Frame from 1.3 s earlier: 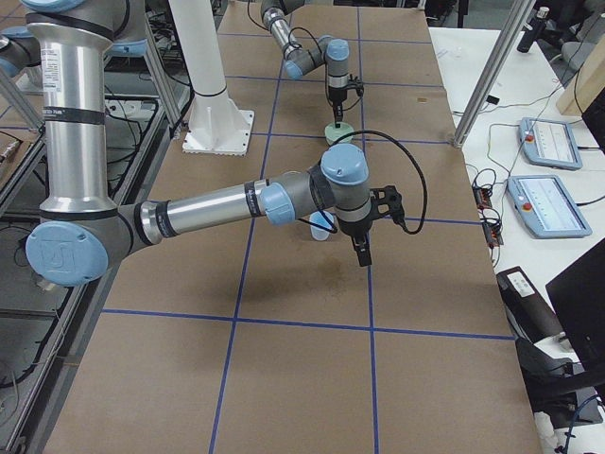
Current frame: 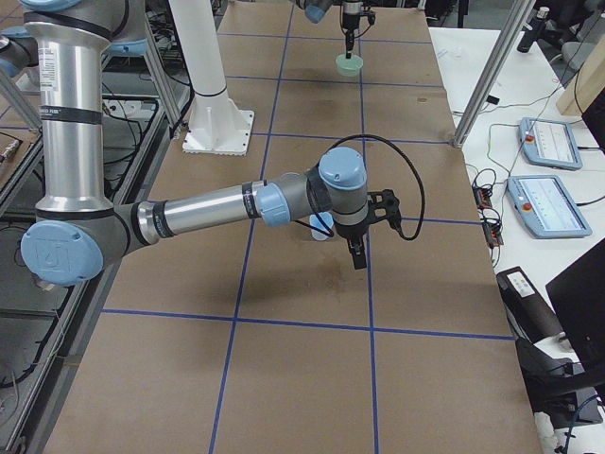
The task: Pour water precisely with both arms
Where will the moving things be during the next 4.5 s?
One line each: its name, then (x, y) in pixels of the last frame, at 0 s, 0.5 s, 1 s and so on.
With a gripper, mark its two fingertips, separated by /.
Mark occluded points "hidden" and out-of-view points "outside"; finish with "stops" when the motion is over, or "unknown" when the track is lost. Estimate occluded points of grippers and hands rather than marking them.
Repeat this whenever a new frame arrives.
green bowl: (349, 65) (340, 56) (331, 47) stops
robot's left gripper: (347, 60)/(347, 60) (336, 43)/(336, 43) (329, 38)/(329, 38) (327, 40)/(327, 40) (329, 39)/(328, 41) (341, 29)/(339, 34) (362, 12)/(359, 19) outside outside outside
robot's right gripper: (353, 234)/(360, 265) (352, 234)/(358, 264) (352, 233)/(359, 264) (352, 233)/(359, 264) (352, 233)/(358, 264) (347, 240)/(353, 271) (340, 251)/(345, 283) (336, 266)/(339, 299) (332, 278)/(333, 311) (324, 283)/(324, 316)

